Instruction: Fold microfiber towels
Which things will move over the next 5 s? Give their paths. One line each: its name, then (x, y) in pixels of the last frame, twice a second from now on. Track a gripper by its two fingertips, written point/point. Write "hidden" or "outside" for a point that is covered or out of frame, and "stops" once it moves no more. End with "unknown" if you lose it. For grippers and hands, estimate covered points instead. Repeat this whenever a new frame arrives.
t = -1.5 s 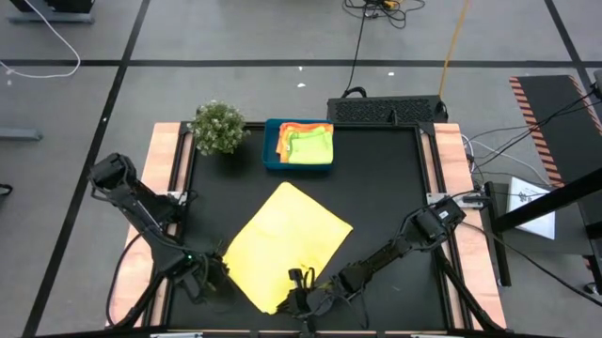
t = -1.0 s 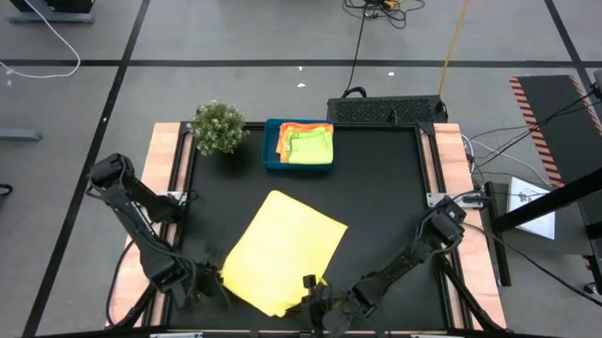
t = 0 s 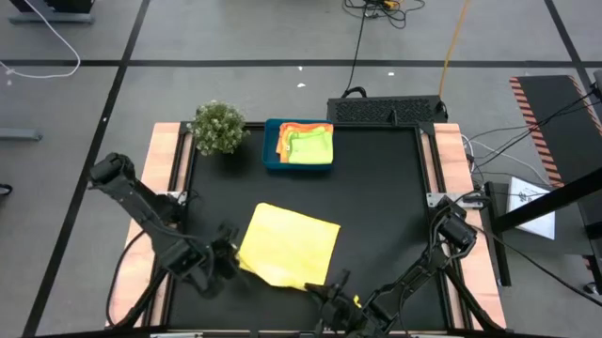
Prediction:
yellow microfiber towel: (288, 248) (288, 245) (289, 242) (290, 239) (290, 237) (290, 234) stops
left gripper: (239, 256)/(238, 259) (247, 238)/(246, 241) (255, 221)/(254, 223) (262, 203)/(262, 206) (262, 199)/(262, 202) (262, 196)/(262, 199) (266, 197)/(262, 205) (272, 210)/(270, 219) (263, 213)/(261, 222) (255, 221)/(253, 230) (256, 223)/(255, 232)
right gripper: (305, 284)/(306, 287) (311, 268)/(312, 271) (317, 252)/(318, 255) (323, 236)/(324, 238) (323, 230)/(322, 235) (324, 225)/(320, 231) (327, 220)/(319, 228) (318, 220)/(313, 227) (323, 217)/(317, 223) (330, 217)/(325, 223) (334, 216)/(330, 221)

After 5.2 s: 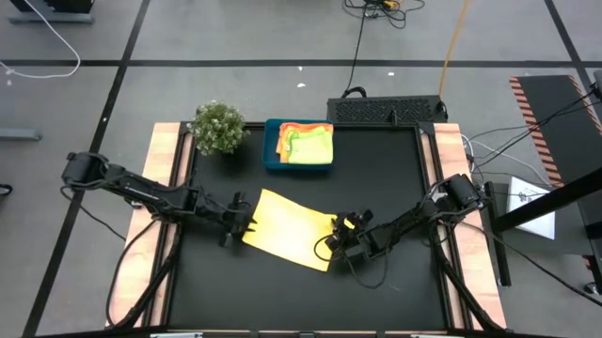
left gripper: (258, 223)/(256, 232) (257, 231)/(255, 240) (256, 237)/(253, 245) (255, 240)/(251, 249) (255, 240)/(251, 248) (255, 237)/(252, 245) (257, 235)/(254, 243) (260, 236)/(256, 244) (263, 235)/(259, 243) (260, 240)/(257, 247) (256, 246)/(253, 250)
right gripper: (335, 215)/(331, 221) (335, 215)/(331, 221) (332, 214)/(328, 221) (327, 213)/(323, 220) (335, 215)/(332, 222) (335, 218)/(332, 226) (326, 222)/(323, 228) (320, 224)/(317, 229) (315, 227)/(313, 231) (314, 229)/(312, 234) (314, 233)/(312, 238)

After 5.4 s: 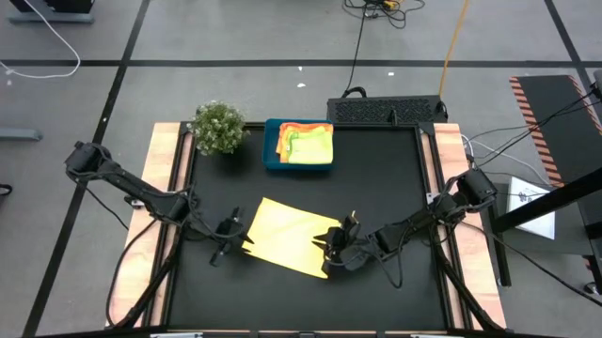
yellow microfiber towel: (292, 237) (292, 237) (292, 237) (292, 236) (294, 232) (296, 226) (295, 224) (295, 224) (295, 224) (292, 228) (284, 234)
left gripper: (255, 243)/(251, 253) (248, 244)/(245, 253) (243, 245)/(241, 254) (244, 245)/(241, 252) (247, 233)/(246, 239) (251, 221)/(250, 226) (261, 234)/(260, 238) (284, 250)/(283, 252) (298, 260)/(297, 262) (291, 268)/(289, 271) (268, 272)/(266, 276)

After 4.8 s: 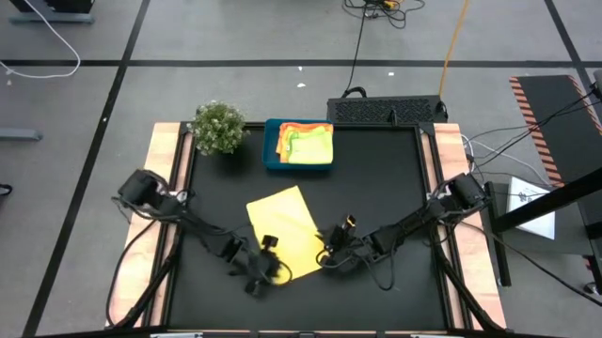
left gripper: (276, 274)/(274, 277) (256, 269)/(255, 274) (261, 271)/(259, 274) (264, 272)/(259, 280) (263, 273)/(257, 284) (262, 273)/(258, 282) (261, 270)/(261, 277) (267, 260)/(266, 263) (271, 248)/(269, 251) (270, 244)/(268, 247) (270, 241)/(268, 244)
right gripper: (317, 230)/(314, 235) (306, 255)/(306, 262) (306, 255)/(306, 265) (306, 254)/(305, 265) (305, 258)/(304, 269) (303, 264)/(305, 276) (302, 268)/(305, 281) (301, 263)/(304, 281) (301, 259)/(303, 278) (299, 261)/(301, 279) (298, 264)/(301, 279)

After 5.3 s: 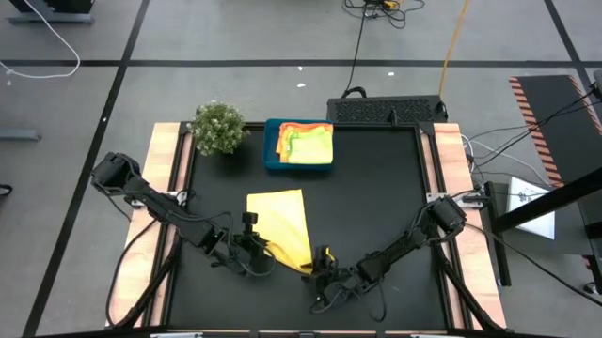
yellow microfiber towel: (281, 230) (281, 231) (274, 241) (267, 243) (267, 235) (269, 230) (272, 226) stops
left gripper: (270, 241)/(268, 244) (264, 251)/(262, 254) (247, 266)/(245, 269) (238, 258)/(236, 261) (238, 232)/(237, 235) (244, 219)/(243, 222) (250, 208)/(249, 211) (250, 204)/(249, 207) (248, 202)/(247, 208) (247, 205)/(247, 213) (248, 209)/(248, 220)
right gripper: (300, 266)/(302, 279) (305, 269)/(306, 274) (296, 277)/(297, 279) (286, 268)/(287, 271) (284, 240)/(285, 243) (287, 228)/(288, 231) (292, 215)/(293, 218) (294, 210)/(292, 216) stops

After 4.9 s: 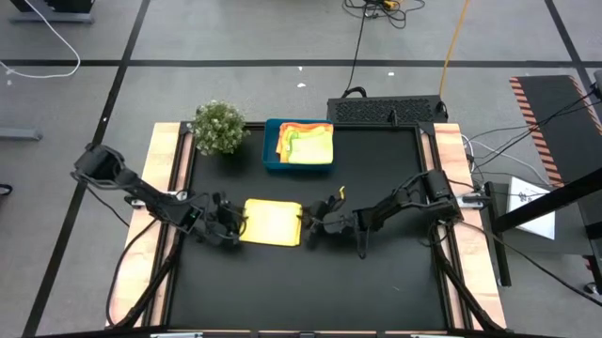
left gripper: (246, 207)/(247, 218) (251, 221)/(251, 232) (242, 236)/(240, 247) (249, 237)/(246, 249) (251, 233)/(247, 248) (252, 234)/(249, 249) (252, 232)/(250, 248) (250, 228)/(247, 244) (250, 228)/(247, 243) (250, 228)/(247, 240) (249, 227)/(247, 237)
right gripper: (300, 207)/(296, 216) (292, 228)/(291, 239) (291, 247)/(291, 259) (291, 240)/(293, 256) (290, 239)/(293, 254) (291, 236)/(293, 248) (293, 234)/(294, 240) (287, 230)/(288, 232) stops

